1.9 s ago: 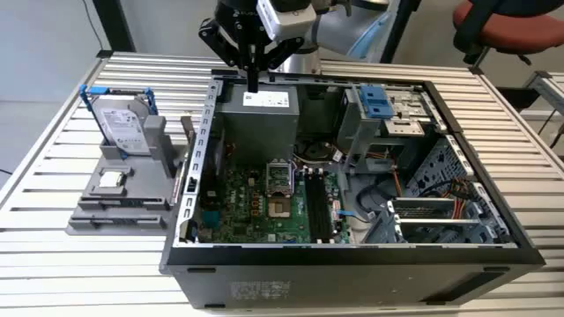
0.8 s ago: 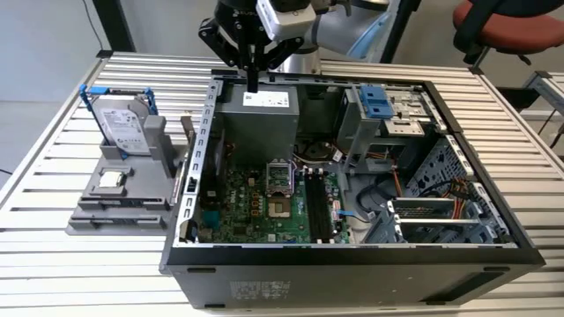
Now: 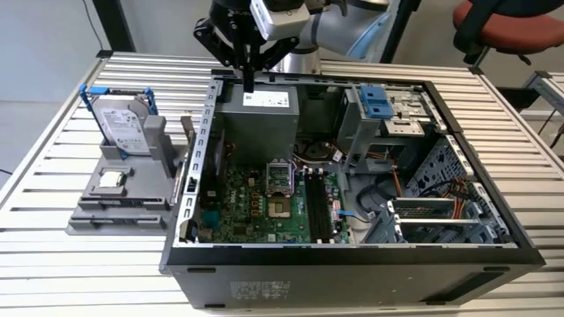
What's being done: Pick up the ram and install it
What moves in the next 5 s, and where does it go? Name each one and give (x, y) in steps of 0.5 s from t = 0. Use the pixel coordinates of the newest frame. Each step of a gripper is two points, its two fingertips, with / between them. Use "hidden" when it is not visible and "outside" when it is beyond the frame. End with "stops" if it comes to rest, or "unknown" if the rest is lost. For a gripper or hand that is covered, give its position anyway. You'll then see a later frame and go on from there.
gripper: (250, 89)/(250, 89) (244, 88)/(244, 88) (239, 88)/(239, 88) (230, 88)/(230, 88) (216, 87)/(216, 87) (207, 87)/(207, 87) (201, 87)/(201, 87) (193, 87)/(193, 87) (186, 87)/(186, 87) (177, 86)/(177, 86) (167, 86)/(167, 86)

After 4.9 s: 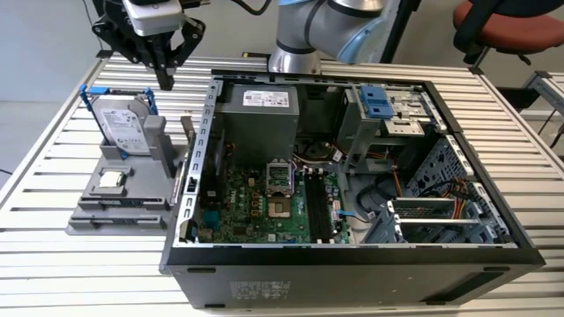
gripper: (170, 86)/(170, 86) (158, 86)/(158, 86) (148, 85)/(148, 85) (138, 85)/(138, 85) (129, 85)/(129, 85) (119, 84)/(119, 84) (110, 84)/(110, 84) (101, 84)/(101, 84) (98, 84)/(98, 84) stops

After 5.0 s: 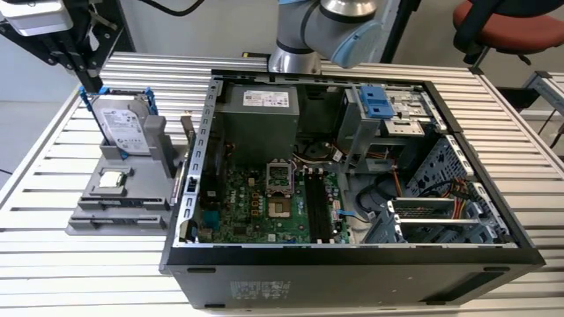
gripper: (96, 88)/(96, 88) (93, 92)/(93, 92) (90, 98)/(90, 98) (87, 103)/(87, 103) (83, 108)/(83, 108) stops

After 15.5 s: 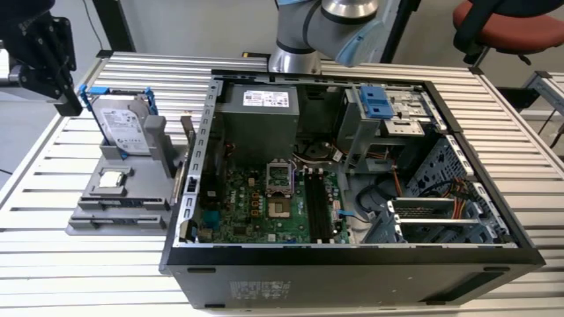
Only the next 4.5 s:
gripper: (73, 112)/(73, 112) (73, 112)/(73, 112) (73, 112)/(73, 112) (78, 82)/(57, 128) (78, 82)/(57, 128) (78, 82)/(57, 128) (81, 83)/(56, 129) stops

